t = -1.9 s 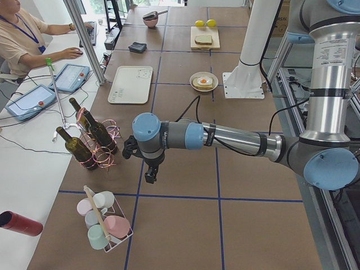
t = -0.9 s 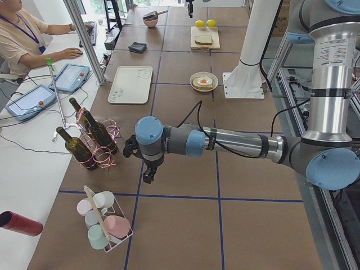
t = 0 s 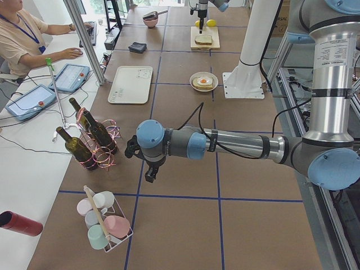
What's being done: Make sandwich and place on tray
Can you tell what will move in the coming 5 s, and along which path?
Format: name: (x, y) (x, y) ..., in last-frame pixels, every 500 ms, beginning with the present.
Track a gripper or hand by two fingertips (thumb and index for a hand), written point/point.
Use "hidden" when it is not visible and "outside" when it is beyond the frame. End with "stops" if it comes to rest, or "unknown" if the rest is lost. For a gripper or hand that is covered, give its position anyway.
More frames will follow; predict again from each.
plain bread slice: (203, 40) (203, 40) (203, 40) (203, 40) (203, 40) (204, 40) (203, 41) (203, 41) (204, 50) (205, 63) (207, 75)
hand on the left: (88, 29)/(93, 26) (89, 28)/(93, 26) (89, 28)/(93, 26) (89, 28)/(93, 26) (89, 28)/(93, 26) (88, 28)/(93, 25) (86, 29)/(90, 26) (81, 30)/(84, 27) (81, 30)/(85, 27) (84, 29)/(88, 26) (86, 29)/(91, 26)
robot's right gripper: (200, 35)/(200, 31) (201, 37)/(201, 34) (202, 38)/(202, 35) (203, 39)/(203, 36) (203, 39)/(203, 38) (203, 38)/(203, 38) (204, 38)/(204, 38) (204, 38)/(204, 38) (201, 49)/(201, 49) (206, 67)/(206, 67) (208, 73)/(208, 73)

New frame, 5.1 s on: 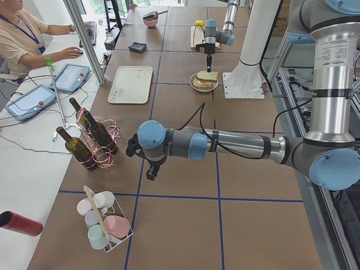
hand on the left: (87, 29)/(91, 26) (87, 29)/(92, 27) (88, 29)/(93, 28) (88, 30)/(93, 28) (88, 30)/(93, 29) (88, 30)/(93, 28) (88, 29)/(93, 27) (84, 32)/(89, 30) (80, 34)/(84, 33) (75, 37)/(80, 36) (74, 36)/(78, 33)
robot's left gripper: (155, 175)/(163, 156) (155, 175)/(163, 156) (155, 175)/(163, 157) (155, 175)/(163, 156) (158, 163)/(165, 144) (170, 138)/(174, 121) (186, 113)/(186, 99) (200, 98)/(199, 87) (205, 95)/(204, 88) stops
robot's right gripper: (208, 73)/(208, 73) (204, 73)/(204, 73) (204, 75)/(204, 75) (204, 75)/(204, 75) (200, 66)/(201, 68) (188, 49)/(191, 51) (181, 37)/(184, 38) (181, 35)/(183, 37) (180, 37)/(182, 38) stops

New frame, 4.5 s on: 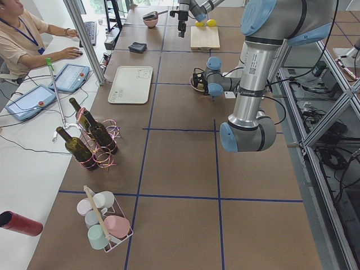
plain bread slice: (204, 78) (204, 78) (204, 78) (199, 74) (193, 69) (187, 64) (165, 68) (139, 74) (136, 76) (132, 77) (131, 77)
round white plate: (204, 82) (204, 82) (204, 82) (199, 78) (193, 73) (187, 67) (166, 71) (141, 77) (137, 79) (134, 80) (133, 80)
bread slice with fried egg: (204, 82) (204, 82) (204, 82) (199, 79) (193, 73) (187, 68) (165, 72) (140, 78) (136, 80) (133, 81) (132, 81)
hand on the left: (75, 37)/(80, 36) (74, 36)/(78, 34) (73, 35)/(76, 31) (65, 39)/(68, 36) (54, 45)/(55, 45) (43, 51)/(43, 53) (40, 52)/(39, 55) stops
hand on the right: (77, 49)/(82, 52) (76, 49)/(81, 52) (75, 48)/(80, 51) (74, 48)/(79, 50) (73, 47)/(79, 49) (73, 47)/(78, 48) stops
robot's left gripper: (205, 95)/(204, 89) (204, 94)/(204, 90) (204, 95)/(204, 92) (204, 91)/(204, 91) (204, 84)/(204, 83) (196, 78)/(196, 77) (171, 79)/(170, 78) (151, 84)/(151, 84) (147, 86)/(146, 85) (145, 87)/(144, 86) (144, 86)/(142, 83)
robot's right gripper: (180, 38)/(182, 39) (180, 39)/(182, 39) (179, 40)/(182, 40) (179, 40)/(182, 41) (179, 40)/(182, 41) (182, 39)/(184, 40) (184, 38)/(186, 39) (186, 37)/(188, 38) stops

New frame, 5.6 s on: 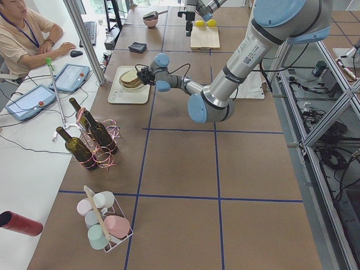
hand on the right: (70, 45)/(76, 47) (70, 44)/(76, 46) (70, 44)/(76, 45) (70, 44)/(76, 45) (70, 44)/(76, 45) (70, 44)/(76, 45) (70, 45)/(76, 45) (70, 45)/(76, 46) (64, 41)/(70, 42) (57, 36)/(62, 38) (52, 49)/(54, 53)
robot's left gripper: (146, 83)/(144, 80) (159, 90)/(158, 86) (164, 116)/(165, 111) (163, 147)/(166, 143) (163, 176)/(166, 170) (161, 183)/(165, 175) (162, 183)/(168, 168) (165, 179)/(173, 160) (169, 178)/(178, 161) (165, 179)/(175, 161) (158, 178)/(168, 161)
robot's right gripper: (187, 37)/(189, 38) (186, 37)/(188, 37) (182, 32)/(183, 30) (185, 22)/(185, 19) (189, 19)/(188, 16) (184, 11)/(183, 7) (188, 3)/outside (189, 3)/outside stops

